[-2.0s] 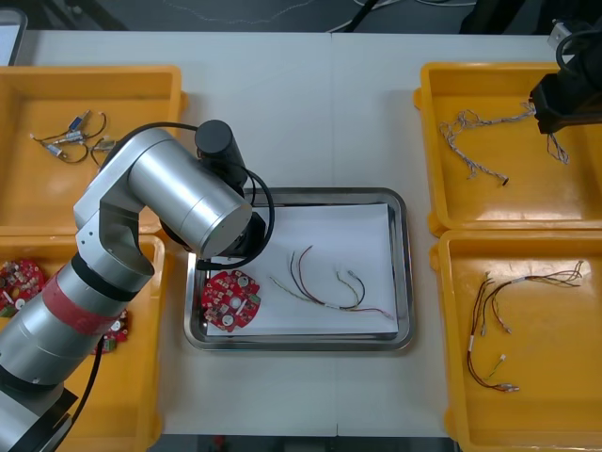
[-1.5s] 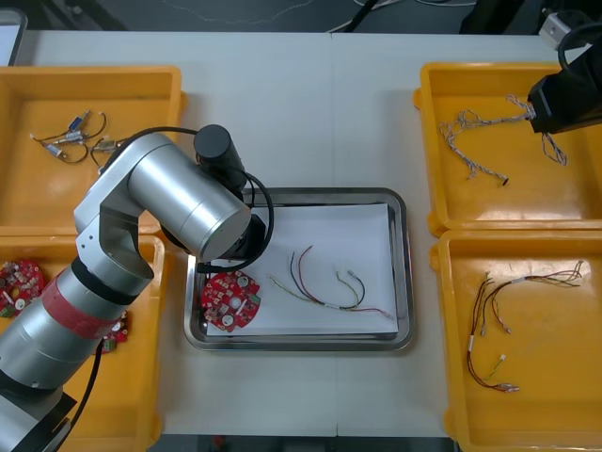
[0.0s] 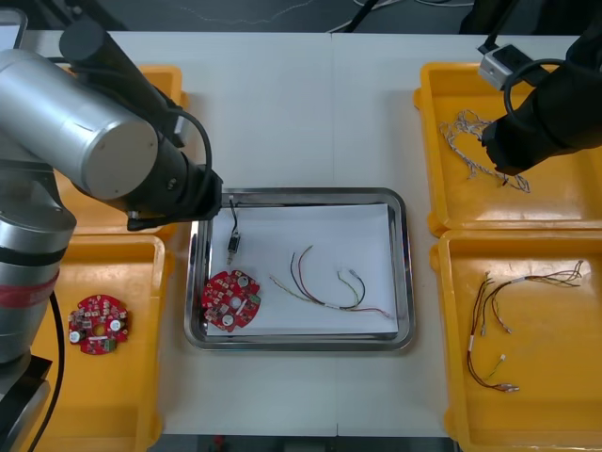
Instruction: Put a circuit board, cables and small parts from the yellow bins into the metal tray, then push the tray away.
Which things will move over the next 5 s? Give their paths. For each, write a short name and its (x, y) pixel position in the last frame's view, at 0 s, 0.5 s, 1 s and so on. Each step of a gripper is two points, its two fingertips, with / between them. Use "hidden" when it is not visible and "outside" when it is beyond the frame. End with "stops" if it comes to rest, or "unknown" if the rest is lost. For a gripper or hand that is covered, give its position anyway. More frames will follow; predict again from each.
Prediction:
grey twisted cable: (499, 158) (443, 172) (389, 191) (356, 212) (351, 224) (348, 229) (343, 228) stops
robot's left gripper: (215, 211)/(182, 214) (135, 178)/(103, 188) (88, 166)/(54, 179) (74, 157)/(40, 169) (74, 153)/(42, 166) (71, 146)/(39, 160) (96, 150)/(68, 164) (106, 154)/(82, 171) (110, 163)/(86, 179) (117, 170)/(92, 185) (126, 167)/(101, 182)
robot's right gripper: (491, 158)/(491, 157) (441, 176)/(441, 176) (380, 201)/(380, 200) (357, 220)/(357, 219) (355, 234)/(355, 234) (350, 239)/(350, 239) (343, 251)/(344, 224) (353, 239)/(356, 213) (370, 209)/(383, 185) (405, 175)/(431, 161) (458, 149)/(489, 143)

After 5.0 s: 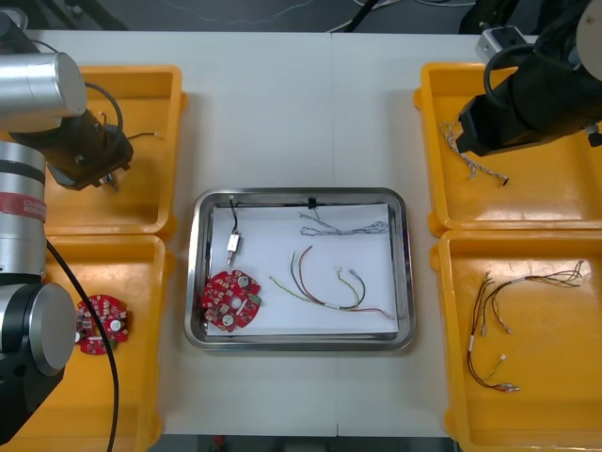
small blue and silver solenoid with wire: (106, 175) (106, 175) (108, 176) (109, 177) (108, 175) (101, 168) (126, 164) (158, 167) (202, 193) hidden hidden
robot's left gripper: (126, 167)/(101, 182) (122, 166)/(97, 181) (123, 170)/(98, 184) (115, 175)/(107, 179) (116, 177)/(108, 182) (109, 168)/(100, 173) (125, 141)/(115, 145) (168, 171)/(158, 173) (207, 215)/(196, 215) (242, 231)/(232, 231) (261, 243)/(251, 243)
robot's right gripper: (458, 149)/(489, 143) (519, 177)/(552, 173) (562, 204)/(598, 204) (588, 227)/outside (595, 245)/outside (590, 256)/outside (586, 267)/outside (578, 267)/outside stops

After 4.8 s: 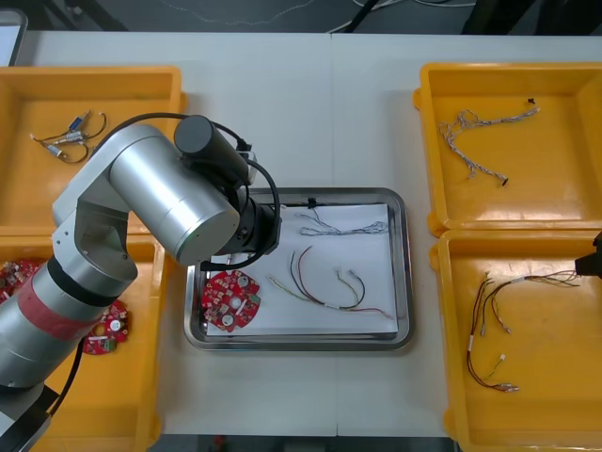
robot's left gripper: (259, 238)/(249, 238) (263, 247)/(254, 246) (263, 248)/(254, 247) (272, 247)/(249, 246) (276, 253)/(247, 251) (253, 238)/(222, 240) (216, 216)/(184, 221) (180, 199)/(147, 199) (110, 203)/(77, 196) (75, 221)/(40, 211) (65, 231)/(30, 221)
robot's right gripper: (576, 270)/outside (576, 270)/outside (576, 270)/outside (576, 270)/outside (576, 270)/outside (562, 267)/(599, 266) (516, 267)/(548, 261) (474, 274)/(503, 259) (426, 302)/(448, 277) (367, 304)/(379, 273) (336, 323)/(340, 289)

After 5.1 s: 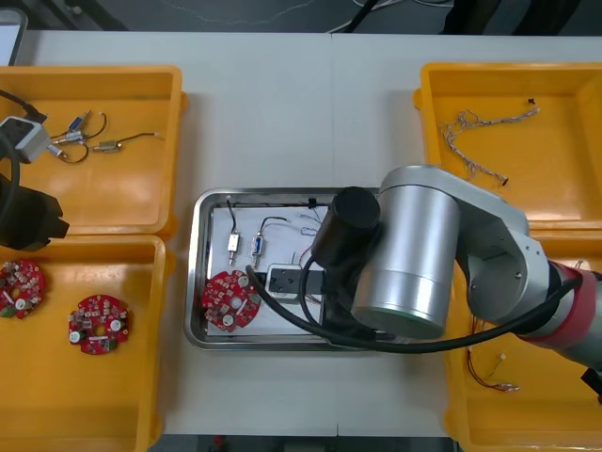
grey twisted cable: (340, 226) (340, 226) (340, 226) (340, 226) (340, 226) (340, 227) (339, 226) (332, 217) (329, 196) (335, 177) (339, 152)
small blue and silver solenoid with wire: (261, 239) (261, 239) (261, 239) (261, 239) (261, 239) (261, 240) (259, 240) (253, 232) (252, 213) (260, 191) (266, 165)
small silver solenoid with wire: (233, 236) (233, 236) (233, 236) (233, 236) (233, 236) (233, 237) (232, 237) (225, 230) (225, 211) (233, 190) (239, 163)
metal tray: (299, 269) (299, 269) (299, 269) (299, 269) (299, 269) (299, 270) (298, 269) (292, 258) (292, 237) (297, 215) (301, 187)
round red circuit board: (230, 300) (230, 300) (230, 300) (230, 300) (230, 300) (230, 301) (230, 300) (225, 293) (226, 272) (233, 249) (238, 219)
multicoloured wire harness: (327, 288) hidden (327, 288) (327, 288) (327, 288) (327, 289) (326, 288) (320, 278) (320, 256) (324, 233) (328, 205)
robot's right gripper: (332, 327)/(335, 293) (315, 342)/(316, 308) (313, 346)/(312, 313) (306, 353)/(305, 319) (311, 362)/(309, 328) (312, 366)/(310, 333) (306, 353)/(305, 342) (301, 346)/(301, 334) (302, 315)/(302, 306) (310, 293)/(309, 284) (310, 258)/(310, 250)

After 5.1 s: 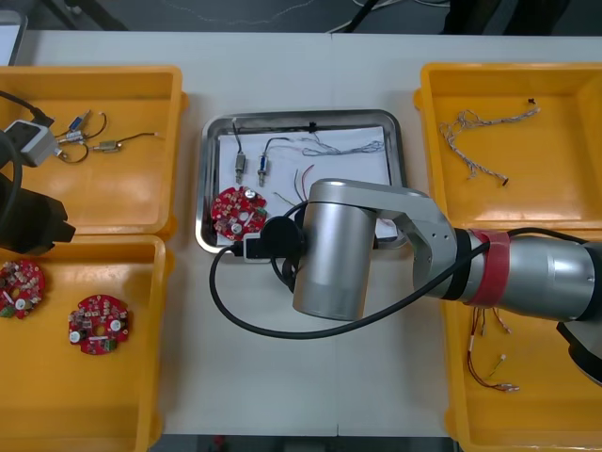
grey twisted cable: (340, 147) (341, 123) (341, 106) (338, 88) (337, 74) (336, 63) (337, 61) (337, 61) (337, 61) hidden (337, 61)
small blue and silver solenoid with wire: (267, 159) (270, 134) (271, 114) (270, 97) (270, 83) (269, 72) stops
small silver solenoid with wire: (240, 157) (245, 132) (245, 112) (244, 96) (245, 82) (244, 70) stops
metal tray: (302, 181) (305, 155) (305, 135) (304, 115) (305, 99) (303, 88) stops
round red circuit board: (239, 213) (241, 185) (241, 163) (242, 145) (244, 130) (244, 117) stops
multicoloured wire harness: (328, 200) (330, 174) (329, 153) (328, 134) (329, 117) (327, 105) stops
robot's right gripper: (312, 253)/(311, 245) (312, 223)/(312, 216) (310, 200)/(311, 192) (309, 178)/(309, 171) (313, 157)/(313, 150) (311, 143)/(311, 137) (311, 148)/(311, 137) (315, 158)/(315, 130) (310, 163)/(310, 133) (313, 165)/(315, 132) (353, 173)/(368, 141)

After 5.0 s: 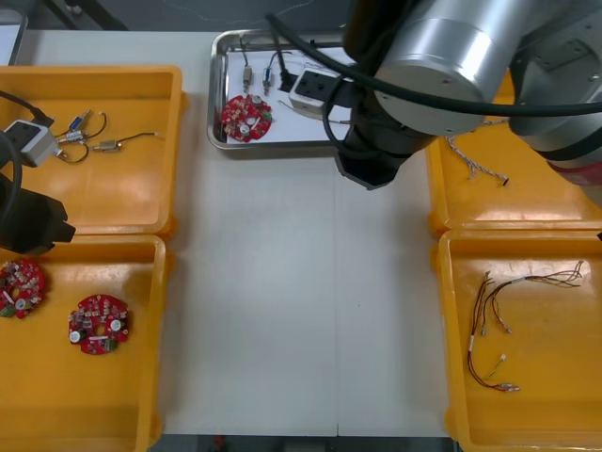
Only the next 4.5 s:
robot's right gripper: (353, 173)/(368, 141) (454, 197)/(482, 175) (547, 217)/(585, 210) (596, 259)/outside (594, 252)/outside (570, 261)/outside (568, 264)/outside stops

